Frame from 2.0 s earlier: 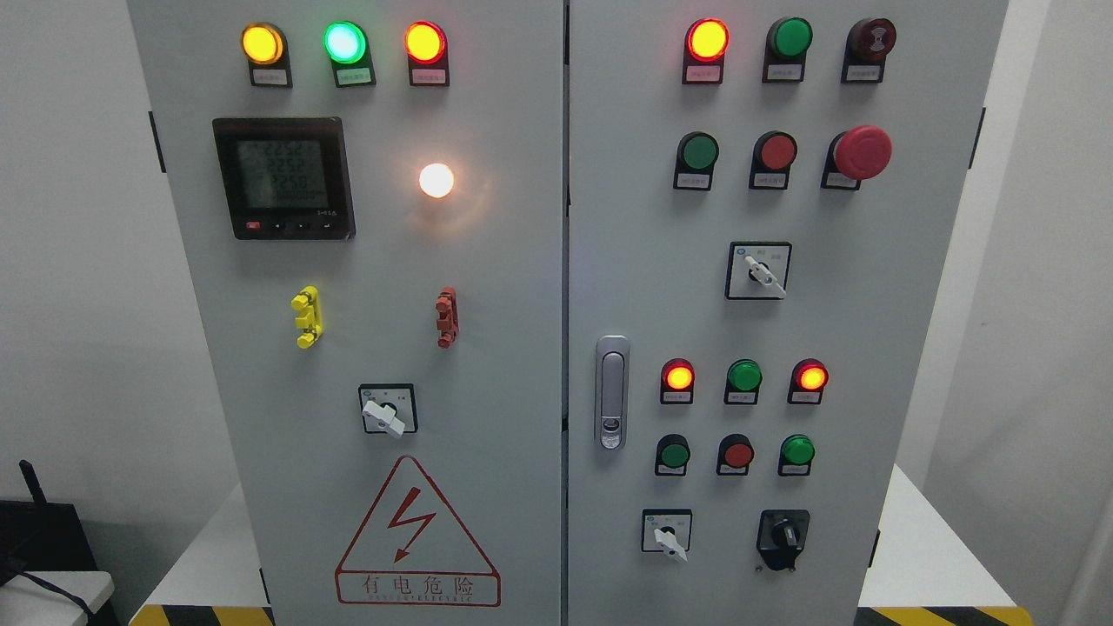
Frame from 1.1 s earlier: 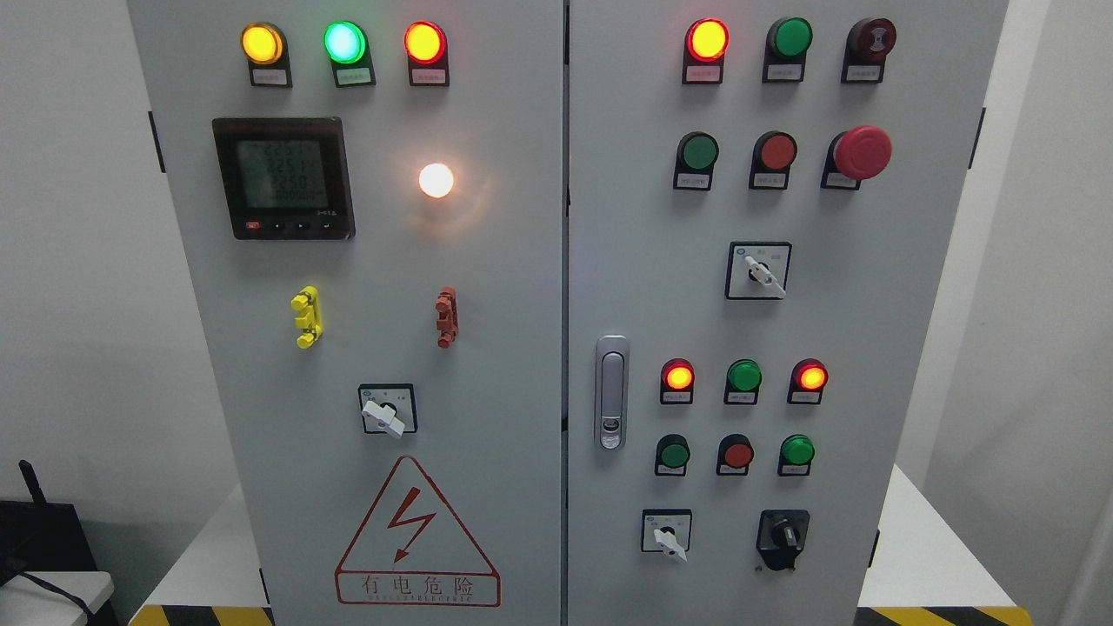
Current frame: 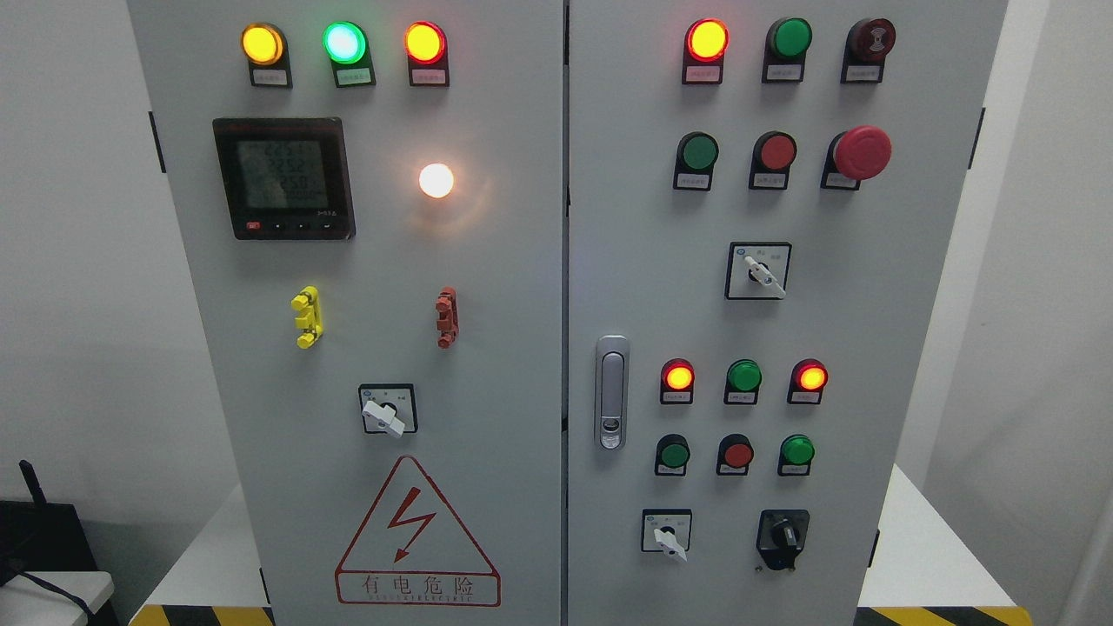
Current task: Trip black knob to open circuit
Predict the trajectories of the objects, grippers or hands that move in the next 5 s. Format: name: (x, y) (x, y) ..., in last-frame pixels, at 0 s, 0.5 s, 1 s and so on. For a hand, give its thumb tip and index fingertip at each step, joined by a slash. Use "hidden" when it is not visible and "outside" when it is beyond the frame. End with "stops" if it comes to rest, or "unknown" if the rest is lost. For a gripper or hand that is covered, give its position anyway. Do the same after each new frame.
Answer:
right robot hand: outside outside outside outside outside outside outside (864, 621)/(905, 598) (831, 608)/(871, 583) (810, 594)/(844, 576) (799, 585)/(832, 569)

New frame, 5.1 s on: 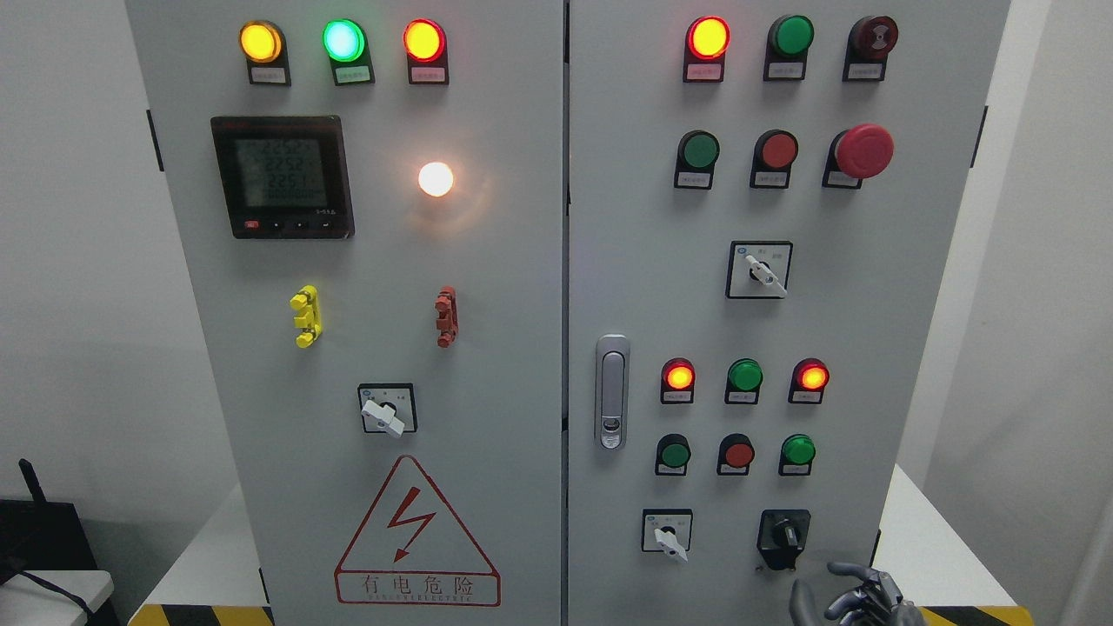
right robot hand: (796, 583)/(830, 567) (791, 577)/(823, 563) (787, 569)/(816, 560) (782, 563)/(810, 551) (776, 559)/(802, 548) stops

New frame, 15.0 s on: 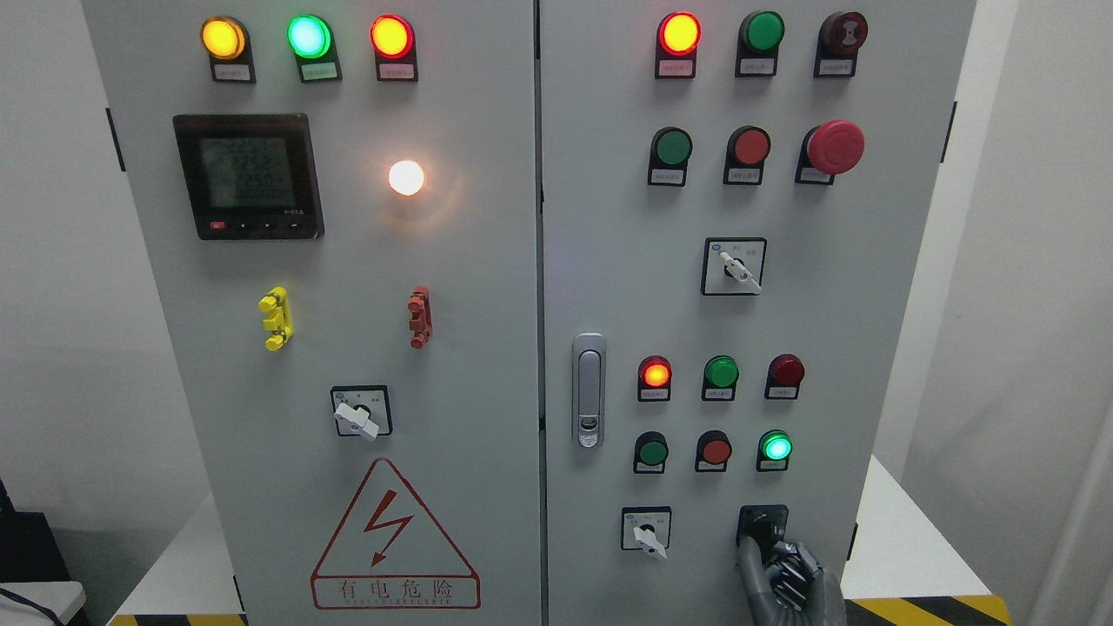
black rotary knob: (763, 532) (763, 532) (763, 532) (763, 532) (763, 532) (768, 533) (773, 534) (777, 536) stops
right robot hand: (746, 537)/(776, 546) (746, 537)/(776, 546) (746, 539)/(776, 546) (745, 540)/(777, 546) (744, 541)/(777, 546) (749, 541)/(781, 546) (754, 541)/(785, 546) (758, 541)/(790, 546) (762, 541)/(792, 546) stops

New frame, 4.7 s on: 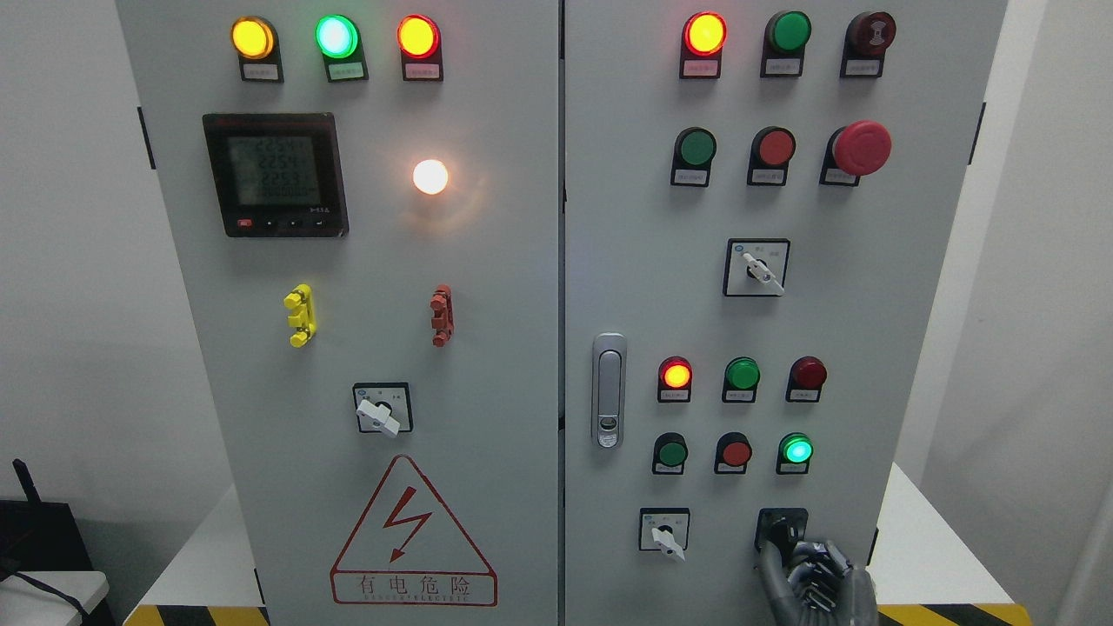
right robot hand: (767, 543)/(795, 546) (772, 544)/(797, 547) (776, 545)/(800, 547) (778, 546)/(801, 547) (775, 544)/(796, 540) (772, 544)/(790, 536) (767, 548)/(791, 536) (777, 556)/(802, 539) (788, 577)/(820, 547) (795, 598)/(832, 560) (786, 618)/(817, 601)

